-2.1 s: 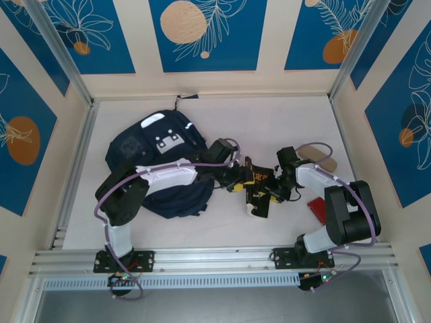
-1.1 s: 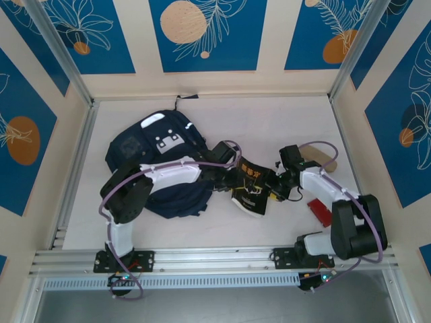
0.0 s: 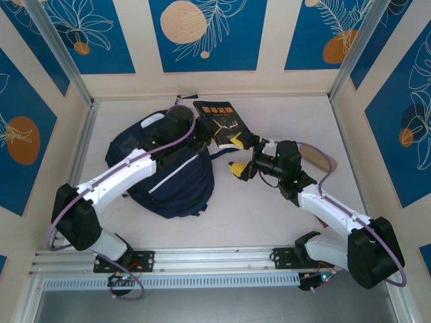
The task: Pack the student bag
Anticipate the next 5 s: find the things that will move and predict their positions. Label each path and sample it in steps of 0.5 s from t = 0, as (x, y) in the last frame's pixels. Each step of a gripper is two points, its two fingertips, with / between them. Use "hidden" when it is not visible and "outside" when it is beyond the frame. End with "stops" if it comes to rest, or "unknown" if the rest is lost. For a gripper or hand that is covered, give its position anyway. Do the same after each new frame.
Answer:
black book with orange title: (224, 124) (225, 130) (226, 136) (235, 146) (248, 158) (255, 166) (258, 163) (258, 157) (244, 158) (222, 158) (211, 153)
navy blue backpack: (164, 164) (164, 164) (164, 164) (164, 164) (164, 164) (164, 164) (163, 162) (167, 159) (177, 158) (184, 157) (188, 156)
robot's left gripper: (218, 131)/(220, 128) (214, 132)/(215, 129) (212, 137)/(214, 133) (190, 156)/(205, 143) (169, 164)/(193, 168) (177, 172)/(187, 180) (179, 176)/(185, 180) (181, 162)/(181, 162) (184, 137)/(184, 137) (192, 131)/(192, 131) (196, 130)/(196, 130)
robot's right gripper: (232, 140)/(230, 162) (232, 134)/(229, 146) (229, 138)/(229, 141) (252, 149)/(253, 152) (259, 166)/(261, 168) (261, 171)/(263, 173) (263, 167)/(265, 170) (266, 163)/(268, 165) (254, 165)/(256, 167) (231, 166)/(233, 169) (210, 154)/(212, 156)

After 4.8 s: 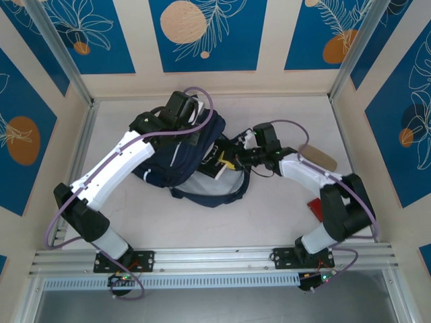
robot's left gripper: (195, 130)/(195, 130) (195, 130)/(195, 130) (196, 129)/(196, 129) (199, 130)/(199, 130) (199, 132)/(213, 132) (167, 182)/(184, 183) (172, 199)/(182, 201) (175, 201)/(181, 203) (178, 198)/(178, 198) (183, 200)/(183, 200) (208, 202)/(208, 202)
robot's right gripper: (220, 159)/(222, 162) (201, 154)/(203, 156) (194, 149)/(201, 157) (218, 152)/(227, 163) (250, 161)/(262, 173) (238, 174)/(253, 183) (227, 169)/(244, 177) (229, 168)/(246, 177) (233, 174)/(244, 181) (232, 180)/(236, 183) (230, 180)/(231, 182)

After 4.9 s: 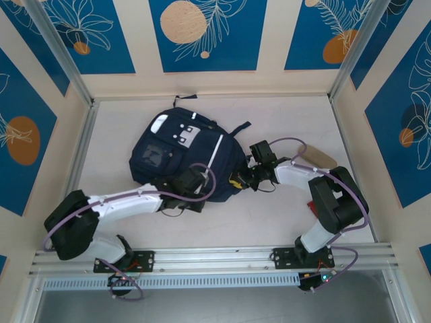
robot's left gripper: (202, 202)/(202, 202) (219, 196)/(228, 198) (188, 176)/(207, 173) (164, 184)/(186, 175) (164, 187)/(185, 178) (164, 187)/(186, 177) (165, 200)/(180, 190) (177, 201)/(184, 192) (179, 201)/(183, 195) (179, 199)/(180, 198) (179, 198)/(180, 197)
robot's right gripper: (230, 181)/(232, 182) (233, 176)/(238, 181) (233, 185)/(244, 186) (216, 197)/(228, 194) (224, 197)/(229, 196) (223, 198)/(228, 196) (222, 197)/(223, 196) (207, 201)/(208, 200) (201, 199)/(202, 199) (207, 197)/(208, 197) (231, 184)/(231, 184)

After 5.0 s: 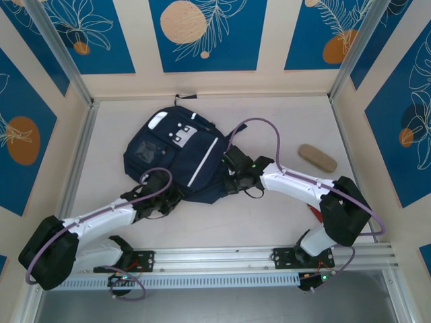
navy blue backpack: (182, 155) (185, 156) (187, 159) (184, 158) (184, 158) (184, 158) (185, 157) (192, 156) (198, 154) stops
robot's left gripper: (179, 198)/(180, 197) (168, 191)/(168, 190) (149, 187)/(156, 182) (148, 196)/(157, 186) (157, 199)/(163, 191) (158, 197)/(159, 196) (163, 195)/(163, 195) (163, 187)/(166, 185) (156, 183)/(167, 173) (168, 195)/(175, 185) (173, 192)/(173, 191)
robot's right gripper: (230, 184)/(231, 184) (215, 203)/(215, 203) (184, 201)/(185, 201) (177, 199)/(177, 199) (177, 201)/(177, 201) (191, 201)/(192, 201) (211, 195)/(212, 195) (205, 204)/(205, 204) (191, 198)/(192, 198) (191, 198)/(191, 198) (196, 199)/(197, 199)

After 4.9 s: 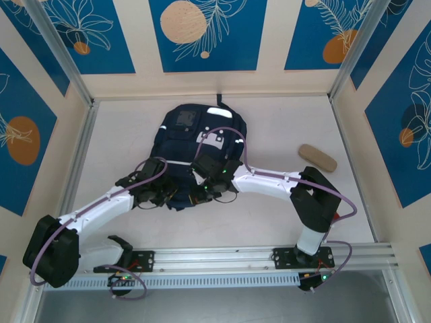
robot's left gripper: (172, 192)/(174, 190) (174, 190)/(174, 189) (167, 191)/(167, 191) (165, 190)/(165, 190) (158, 196)/(166, 189) (171, 172)/(188, 171) (203, 167)/(217, 175) (202, 169)/(211, 177) (206, 173)/(208, 174) (208, 166)/(208, 167) (209, 166)/(209, 166)
robot's right gripper: (194, 200)/(195, 200) (209, 192)/(209, 192) (227, 182)/(227, 182) (235, 170)/(235, 170) (234, 163)/(243, 163) (245, 159)/(262, 164) (257, 164)/(272, 173) (257, 165)/(272, 174) (256, 165)/(270, 174) (239, 150)/(249, 155) (227, 145)/(234, 148)

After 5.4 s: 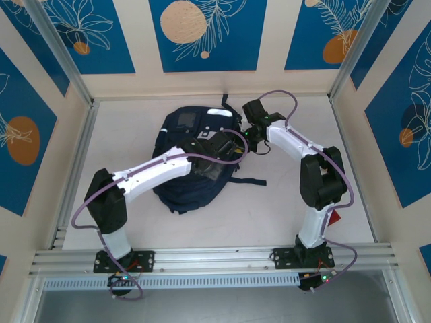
robot's right gripper: (229, 148)/(234, 149) (229, 147)/(231, 148) (235, 154)/(235, 155) (237, 164)/(243, 168) (227, 150)/(239, 153) (230, 156)/(234, 157) (233, 157)/(237, 158) (230, 157)/(239, 157) (222, 153)/(229, 152) (228, 152)/(229, 152) (228, 152)/(229, 152)

